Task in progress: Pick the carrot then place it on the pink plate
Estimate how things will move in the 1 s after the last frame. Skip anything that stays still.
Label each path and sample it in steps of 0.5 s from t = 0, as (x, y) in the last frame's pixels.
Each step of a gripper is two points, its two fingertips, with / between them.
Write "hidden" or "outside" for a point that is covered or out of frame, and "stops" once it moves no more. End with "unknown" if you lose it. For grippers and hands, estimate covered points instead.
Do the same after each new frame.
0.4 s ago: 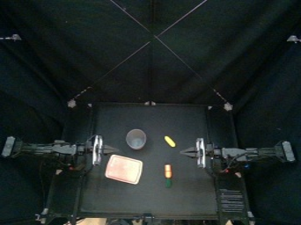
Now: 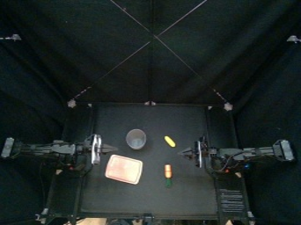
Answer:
right gripper: (178, 153)/(178, 154) (177, 163)/(178, 166) (171, 165)/(173, 171)

